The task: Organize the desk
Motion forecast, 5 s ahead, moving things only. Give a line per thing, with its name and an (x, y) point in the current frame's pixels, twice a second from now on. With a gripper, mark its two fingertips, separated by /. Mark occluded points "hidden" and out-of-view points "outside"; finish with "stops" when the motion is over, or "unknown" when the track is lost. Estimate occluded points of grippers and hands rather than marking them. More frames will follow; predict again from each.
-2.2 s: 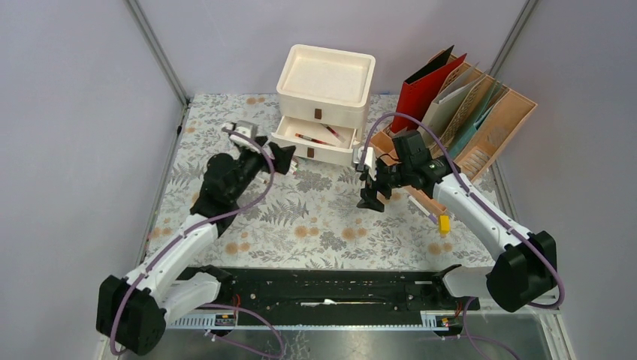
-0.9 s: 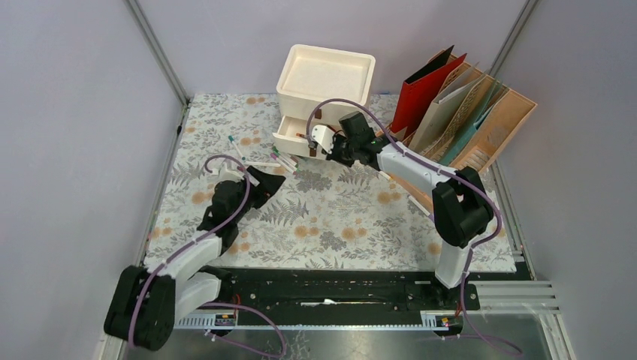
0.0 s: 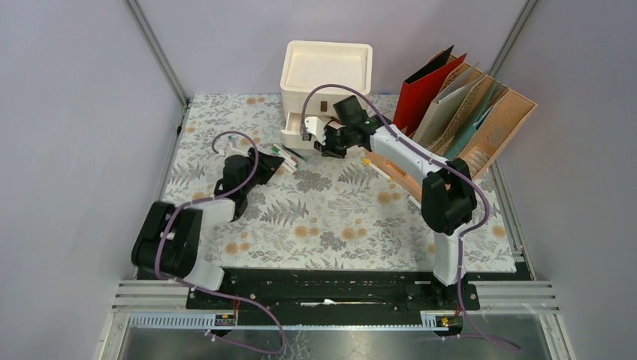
robot's left gripper: (278, 164)/(283, 158) (250, 169)/(258, 163) (245, 181)/(254, 174) (245, 181)/(254, 174) (244, 181)/(253, 174) (243, 183)/(253, 177) (243, 184)/(253, 177) (247, 185)/(263, 174) (255, 147)/(259, 142) (278, 126)/(278, 126) (287, 136)/(287, 136)
robot's right gripper: (323, 156)/(323, 153) (308, 167)/(308, 164) (308, 168)/(312, 161) (303, 167)/(310, 160) (299, 165)/(305, 160) (299, 165)/(304, 160) (304, 164)/(310, 157) (300, 177)/(304, 169) (305, 187)/(308, 177) (326, 204)/(327, 193) (335, 207)/(336, 196)

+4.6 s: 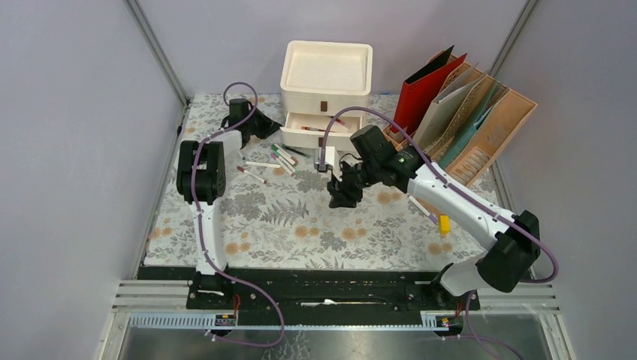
dark green pen: (296, 151) (296, 151) (294, 163) (288, 178) (278, 180) (278, 180) hidden hidden hidden (292, 184) (300, 185)
white marker with green cap: (285, 156) (285, 156) (282, 162) (275, 170) (270, 168) (270, 168) hidden hidden hidden (270, 168) (270, 168)
white marker with magenta cap: (283, 163) (283, 163) (282, 168) (271, 174) (265, 175) (265, 175) hidden hidden hidden hidden hidden
robot's left gripper: (281, 126)/(281, 126) (287, 137)/(287, 137) (292, 155)/(292, 155) (289, 169)/(289, 169) (277, 171)/(281, 168) (270, 181)/(283, 177) (274, 184)/(286, 182) (275, 187)/(282, 186) (279, 186)/(281, 186) (286, 197)/(289, 197) (298, 198)/(300, 198)
robot's right gripper: (330, 206)/(330, 194) (336, 207)/(337, 196) (338, 208)/(338, 197) (337, 208)/(338, 197) (338, 209)/(338, 198) (340, 203)/(342, 192) (344, 195)/(347, 184) (345, 193)/(349, 183) (345, 192)/(349, 182) (344, 193)/(348, 183) (334, 197)/(341, 188)

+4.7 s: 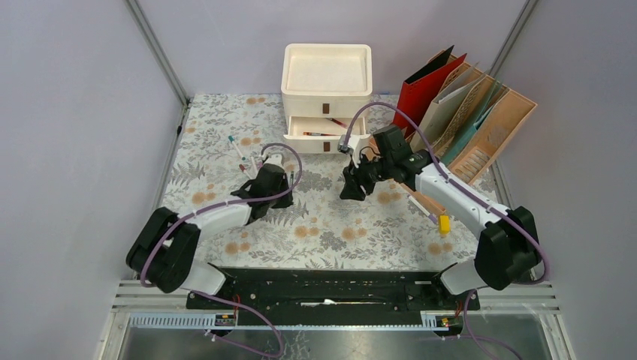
dark green pen: (292, 184) (307, 185) (323, 187) (338, 188) (344, 150) (339, 117) (331, 125) (326, 131) hidden hidden hidden
robot's left gripper: (290, 198)/(292, 197) (309, 199)/(311, 199) (330, 201)/(332, 202) (338, 203)/(339, 203) (295, 186)/(319, 191) (267, 187)/(292, 189) stops
robot's right gripper: (341, 196)/(345, 186) (330, 198)/(337, 190) (329, 190)/(335, 182) (332, 184)/(332, 184) (332, 156)/(332, 155) (330, 110)/(331, 110) (328, 120)/(329, 115) (320, 136)/(325, 118) (325, 176)/(322, 154) (332, 171)/(331, 168) (330, 146)/(330, 146)

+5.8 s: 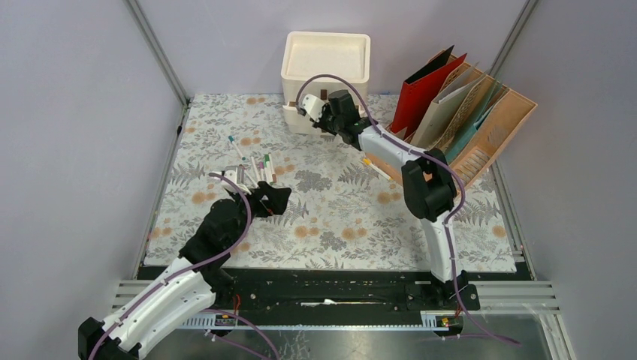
white drawer with brown handle: (324, 127) (324, 127) (324, 127) (324, 127) (324, 127) (324, 127) (324, 127) (324, 129) (325, 133) (325, 137) (325, 140)
robot's left gripper: (266, 189)/(289, 188) (273, 185)/(294, 183) (290, 176)/(309, 171) (308, 151)/(326, 147) (313, 141)/(330, 138) (318, 129)/(331, 127) (325, 130)/(329, 129) (327, 130)/(327, 130) (325, 139)/(325, 139) (328, 150)/(328, 150) (327, 157)/(327, 157)
robot's right gripper: (326, 120)/(327, 118) (328, 122)/(330, 118) (344, 167)/(348, 151) (367, 183)/(371, 167) stops

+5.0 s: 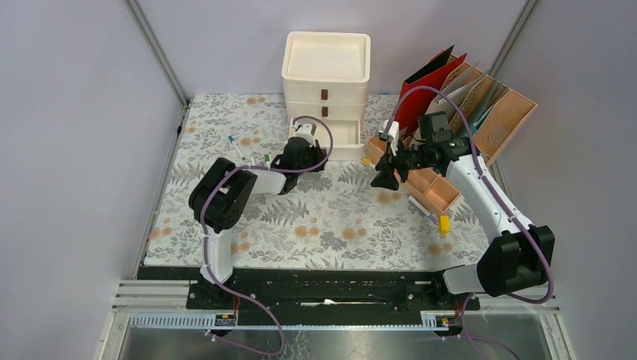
white marker with lilac cap: (423, 209) (423, 209) (423, 209) (423, 209) (423, 209) (423, 209) (419, 211) (412, 214) (395, 202) (364, 160) (335, 123)
robot's left gripper: (327, 158)/(327, 158) (315, 155)/(329, 156) (291, 159)/(314, 162) (267, 177)/(290, 178) (267, 180)/(290, 181) (267, 180)/(290, 181) (267, 180)/(290, 181) (270, 181)/(292, 182) (273, 181)/(294, 182) (276, 185)/(295, 185) (274, 189)/(294, 187)
robot's right gripper: (371, 184)/(375, 169) (378, 183)/(385, 167) (391, 198)/(400, 181) (400, 202)/(410, 188) (408, 209)/(417, 199) (415, 212)/(423, 202) (415, 213)/(422, 205) (408, 214)/(410, 211) (400, 213)/(402, 211) (379, 162)/(380, 159) (329, 127)/(331, 121)

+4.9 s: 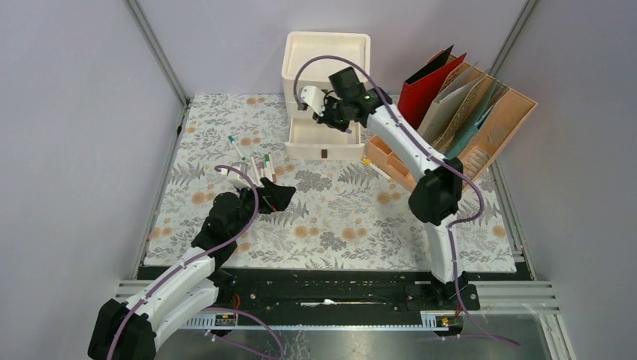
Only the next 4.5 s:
white marker with yellow cap: (377, 169) (377, 169) (377, 169) (377, 169) (377, 169) (377, 169) (373, 170) (370, 171) (366, 171) (352, 140)
robot's right gripper: (331, 126)/(332, 122) (329, 147)/(335, 127) (350, 177)/(357, 159) (368, 175)/(376, 160) (373, 180)/(382, 166) (376, 180)/(381, 172) (376, 182)/(378, 180) (381, 195)/(383, 193) (374, 190)/(375, 188) (362, 140)/(364, 137)

